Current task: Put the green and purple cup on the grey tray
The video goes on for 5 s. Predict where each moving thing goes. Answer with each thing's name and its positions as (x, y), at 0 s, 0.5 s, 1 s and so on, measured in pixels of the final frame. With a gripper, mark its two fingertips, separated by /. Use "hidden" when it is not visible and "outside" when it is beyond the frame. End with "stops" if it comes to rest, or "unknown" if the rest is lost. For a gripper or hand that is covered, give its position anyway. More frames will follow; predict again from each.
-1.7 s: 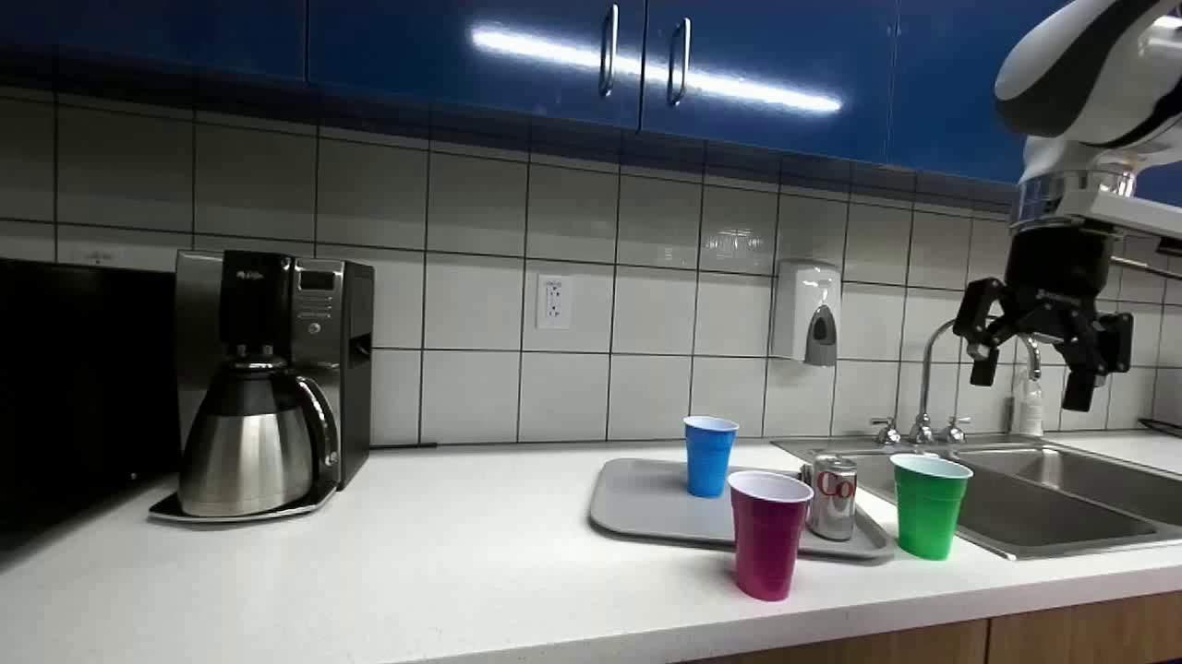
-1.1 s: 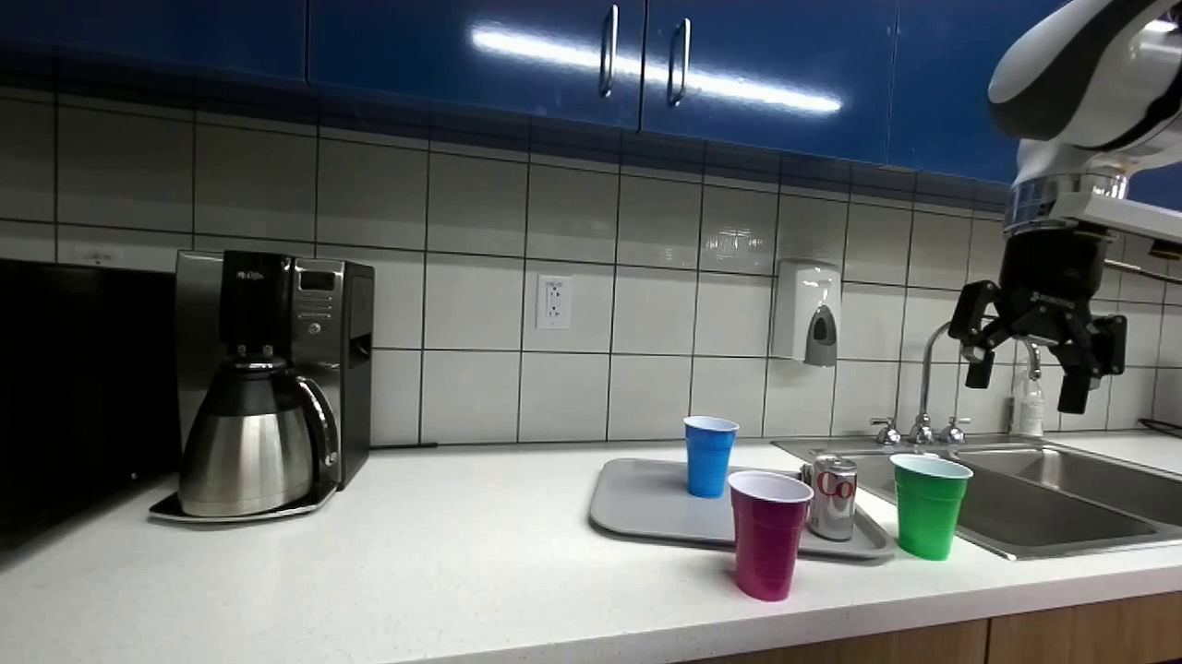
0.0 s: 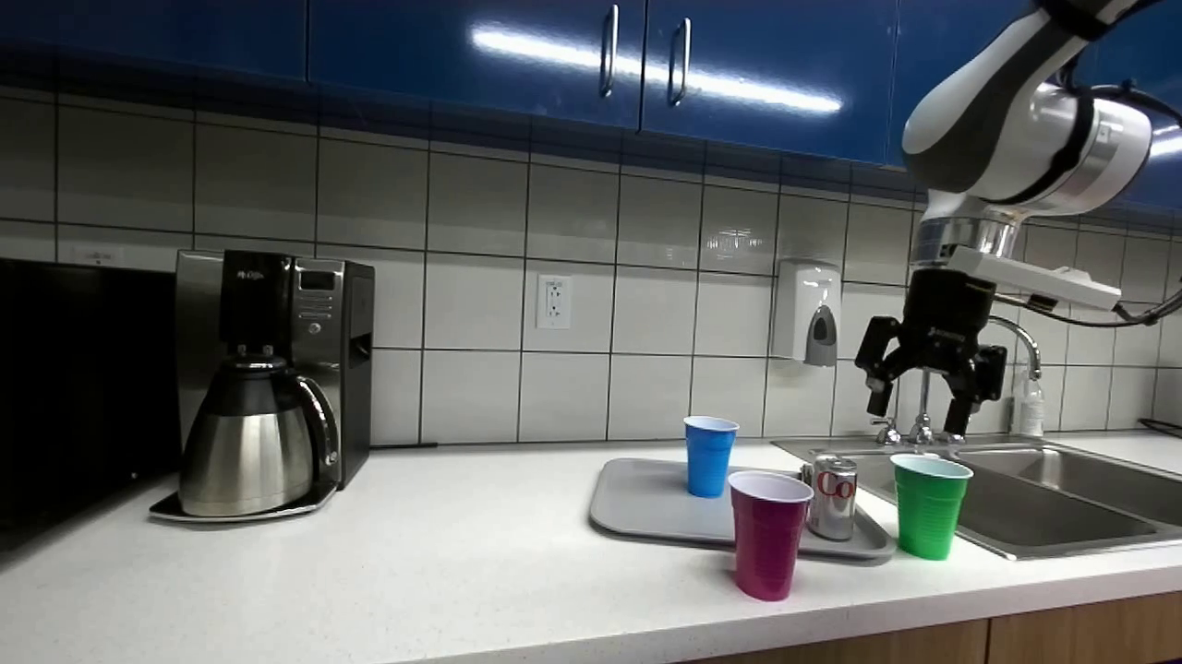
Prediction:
purple plastic cup: (768, 533) (768, 533) (768, 533) (768, 533) (768, 533) (768, 533) (768, 534) (756, 522) (730, 494) (703, 467) (682, 459)
gripper: (949, 432)/(881, 417) (907, 446)/(842, 431) (871, 462)/(807, 451) (850, 482)/(788, 474) (840, 495)/(777, 488) (821, 507)/(783, 502) (803, 507)/(799, 507) (798, 505)/(795, 504) (772, 484)/(769, 483) (741, 449)/(738, 448) (716, 436)/(713, 436)

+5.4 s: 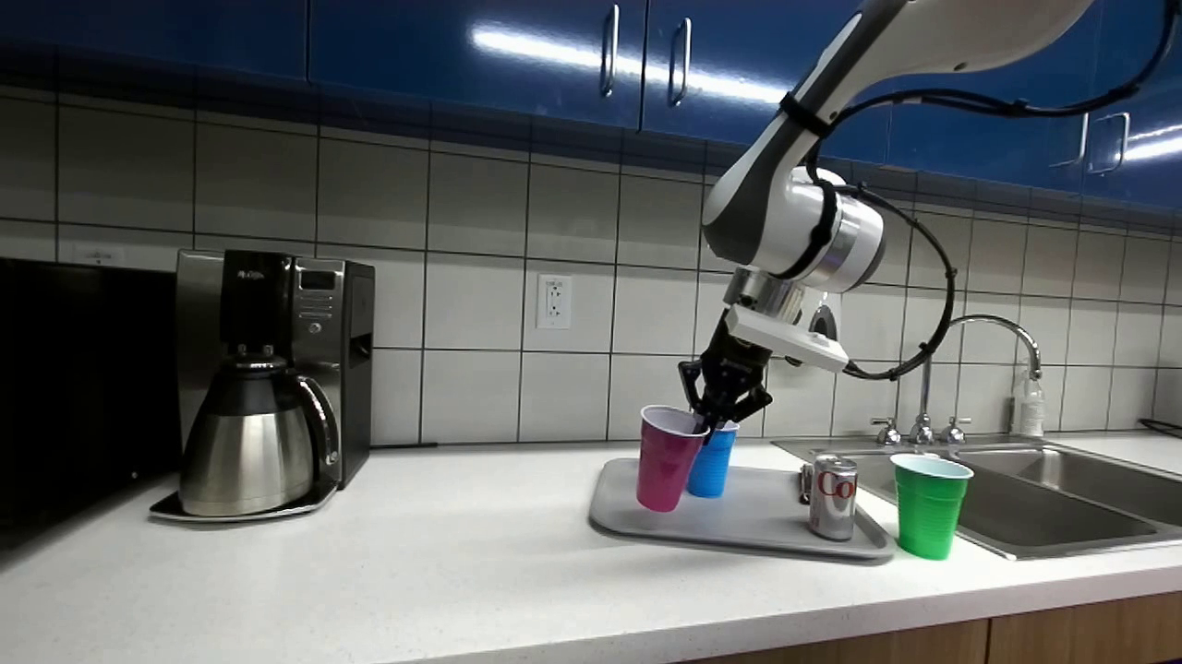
purple plastic cup: (667, 457) (662, 471) stops
gripper: (701, 442)/(698, 441) (695, 456)/(692, 455) (693, 464)/(690, 463) (699, 467)/(682, 463) (719, 464)/(671, 453) (730, 442)/(674, 427) (760, 421)/(703, 403) (818, 402)/(760, 387) (876, 390)/(816, 378) (923, 398)/(860, 387) (941, 411)/(879, 399)

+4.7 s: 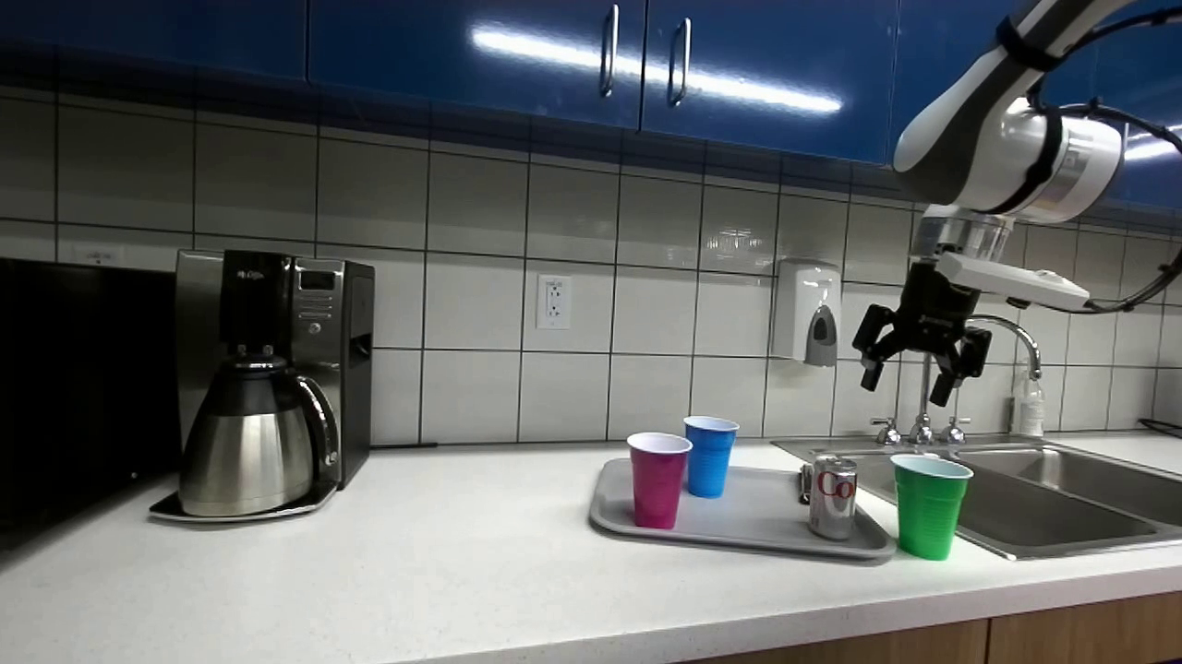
gripper: (933, 402)/(872, 391) (943, 421)/(881, 410) (934, 434)/(875, 426) (925, 444)/(872, 439) (924, 444)/(878, 442) (934, 450)/(892, 449) (941, 459)/(902, 463) (943, 471)/(905, 477) (940, 478)/(903, 486) (929, 490)/(902, 498) (916, 501)/(910, 502)

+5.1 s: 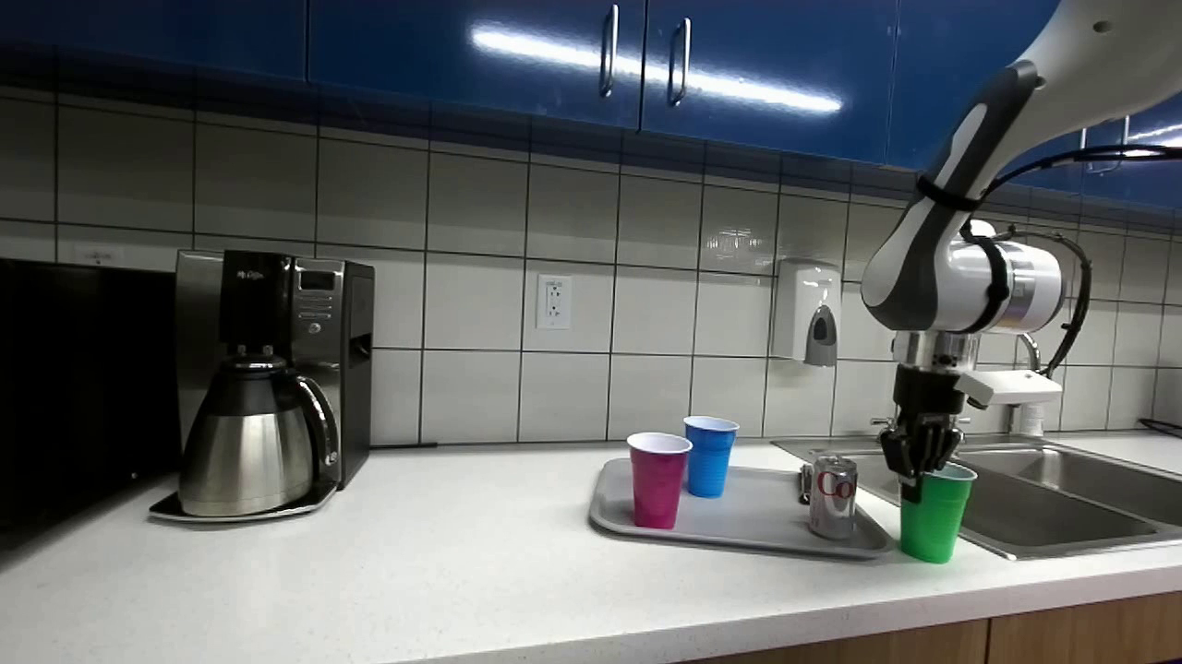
green plastic cup: (933, 509) (927, 504) (927, 491) (935, 467) (938, 438) (924, 416) (894, 409) (863, 403) (840, 414) (819, 434) (798, 454)
gripper: (913, 500)/(911, 501) (909, 491)/(907, 492) (908, 478)/(906, 478) (917, 452)/(915, 452) (924, 423)/(922, 423) (911, 396)/(909, 396) (880, 383)/(878, 384) (845, 383)/(843, 384) (820, 398)/(818, 399) (798, 425)/(796, 426) (777, 438)/(775, 439)

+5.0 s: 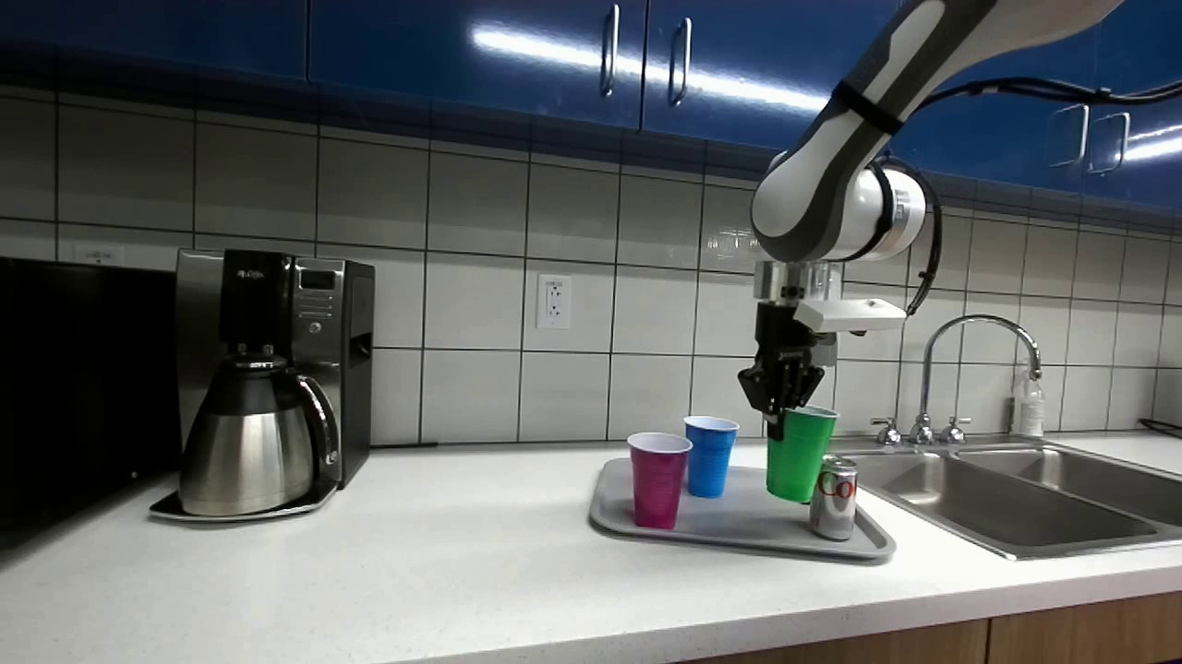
green plastic cup: (798, 454) (783, 459) (773, 467) (769, 473) (770, 476) (770, 481) stops
gripper: (777, 438)/(775, 439) (760, 447)/(758, 448) (750, 457)/(748, 457) (747, 462)/(745, 463) (749, 465)/(746, 466) (749, 470)/(747, 471) (749, 471)/(748, 471) (749, 472)/(748, 473) (751, 472)/(749, 473) (763, 466)/(740, 476) (771, 454)/(733, 468)

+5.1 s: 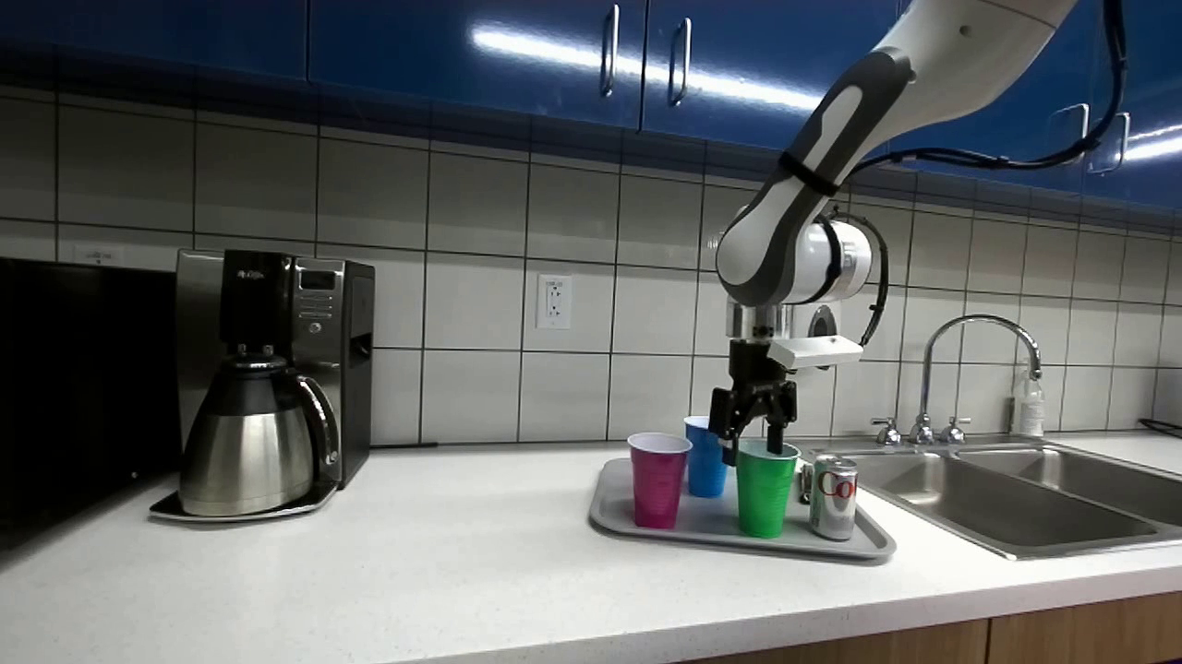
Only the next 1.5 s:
gripper: (771, 452)/(733, 465) (772, 434)/(734, 442) (797, 411)/(755, 415) (837, 402)/(792, 403)

